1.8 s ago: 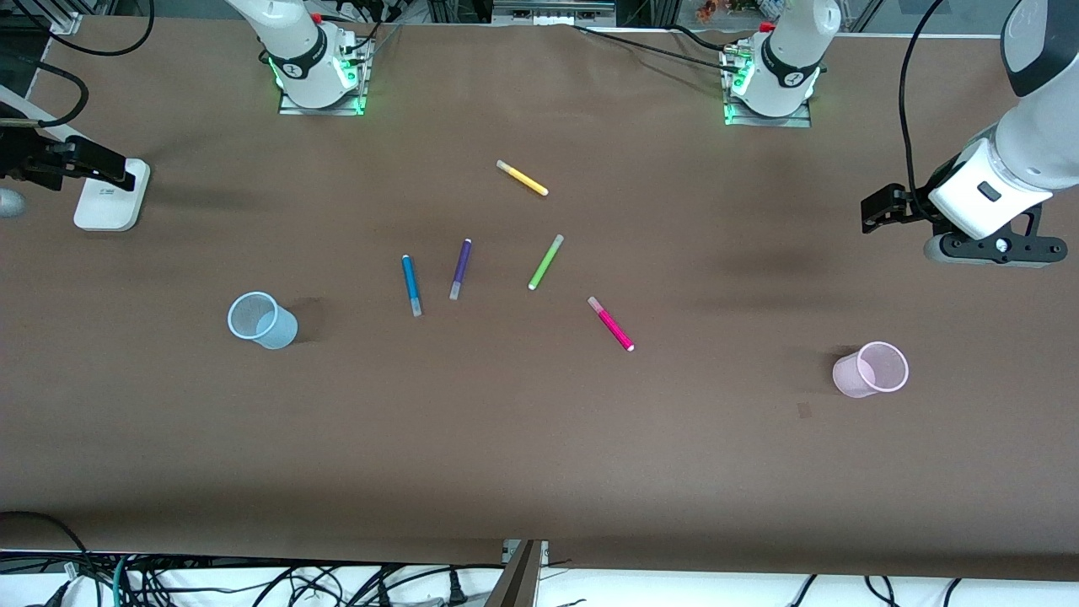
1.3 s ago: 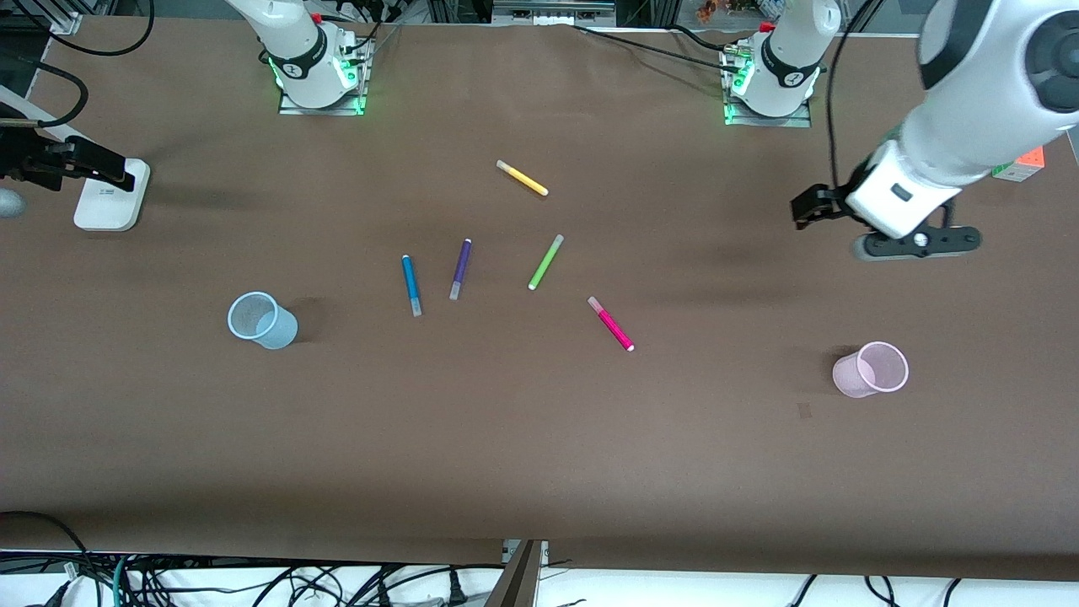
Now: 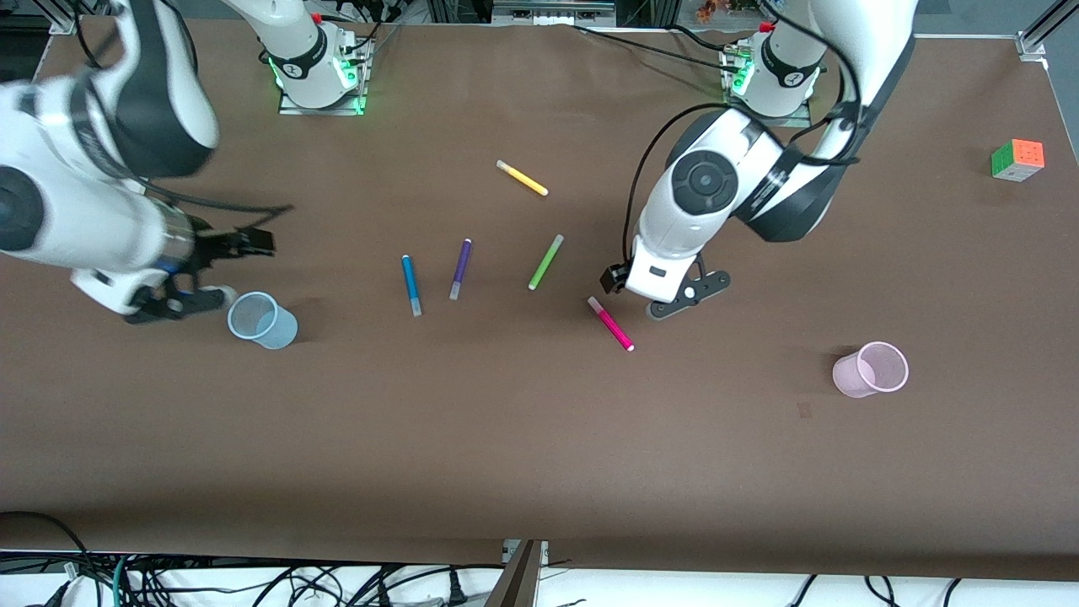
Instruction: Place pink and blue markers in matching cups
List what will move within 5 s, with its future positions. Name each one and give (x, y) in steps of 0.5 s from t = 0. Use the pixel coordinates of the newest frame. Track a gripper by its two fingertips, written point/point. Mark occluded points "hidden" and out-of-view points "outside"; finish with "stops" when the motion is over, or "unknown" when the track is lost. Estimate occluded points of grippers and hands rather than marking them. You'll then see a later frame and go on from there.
blue marker: (411, 285) (411, 285) (411, 285) (411, 285) (411, 285) (410, 286) (403, 292) hidden hidden (287, 314) (275, 311)
pink marker: (610, 324) (610, 324) (610, 324) hidden hidden (610, 324) (609, 328) (623, 340) (654, 345) (721, 341) (776, 336)
robot's left gripper: (615, 288)/(659, 267) (601, 303)/(641, 280) (600, 320)/(637, 297) (598, 332)/(633, 308) (594, 334)/(626, 310) (597, 342)/(623, 321) (606, 337)/(613, 332) (622, 350)/(628, 345) (655, 357)/(661, 350) (723, 356)/(728, 347) (800, 350)/(803, 341)
robot's right gripper: (213, 263)/(270, 253) (296, 311)/(345, 297) (347, 318)/(392, 305) (379, 316)/(422, 304) (395, 313)/(423, 305) (403, 311)/(415, 308) (402, 322)/(410, 320) (363, 326)/(371, 322) (326, 323)/(332, 315) (299, 323)/(303, 315) (271, 304)/(272, 295)

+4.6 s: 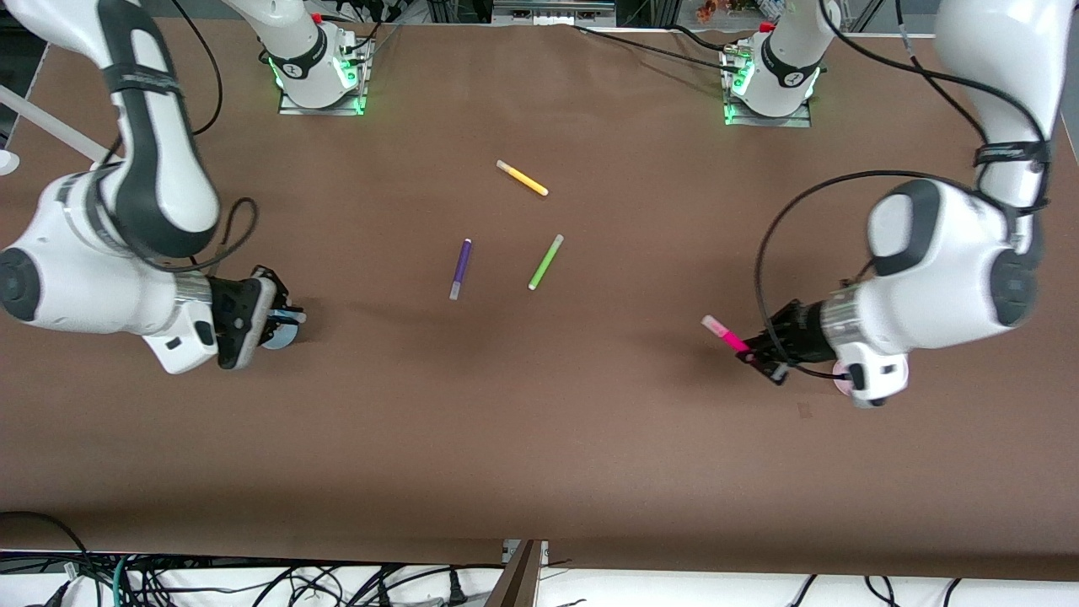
blue marker: (287, 314) (272, 310) (257, 306) (248, 303) (250, 309) (258, 316) stops
pink marker: (733, 341) (785, 334) (836, 328) (877, 324) (883, 327) (883, 335) (880, 341) (873, 357) stops
robot's left gripper: (738, 356)/(742, 347) (812, 349)/(814, 341) (847, 337)/(849, 329) (880, 337)/(881, 329) (879, 340)/(879, 332) (885, 350)/(885, 343) (877, 354)/(877, 348) (880, 363)/(882, 341) (902, 369)/(904, 346) (892, 332)/(917, 311) (848, 291)/(891, 277)
robot's right gripper: (294, 320)/(297, 311) (266, 303)/(267, 293) (258, 303)/(258, 294) (258, 303)/(257, 294) (262, 306)/(261, 296) (255, 324)/(253, 284) (220, 327)/(230, 279) (202, 307)/(233, 272) (201, 269)/(251, 257) (191, 241)/(250, 247) (157, 241)/(219, 251)

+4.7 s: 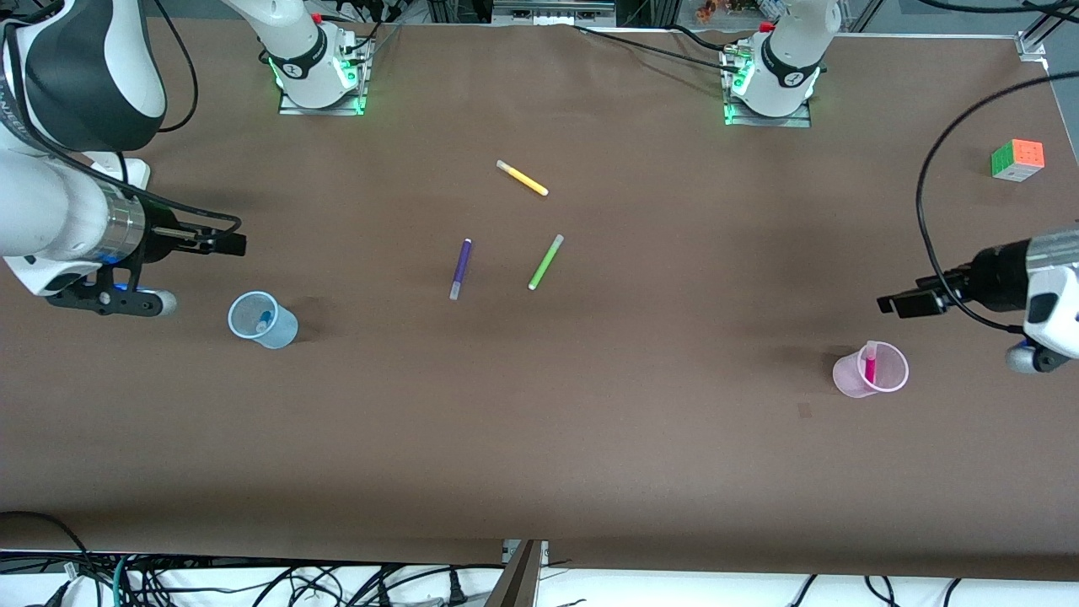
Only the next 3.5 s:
robot's left gripper: (881, 305)/(916, 287) (804, 273)/(862, 262) (789, 262)/(850, 252) (784, 251)/(848, 241) (787, 238)/(852, 238) stops
robot's right gripper: (180, 240)/(241, 248) (138, 238)/(199, 251) (65, 187)/(132, 197) stops

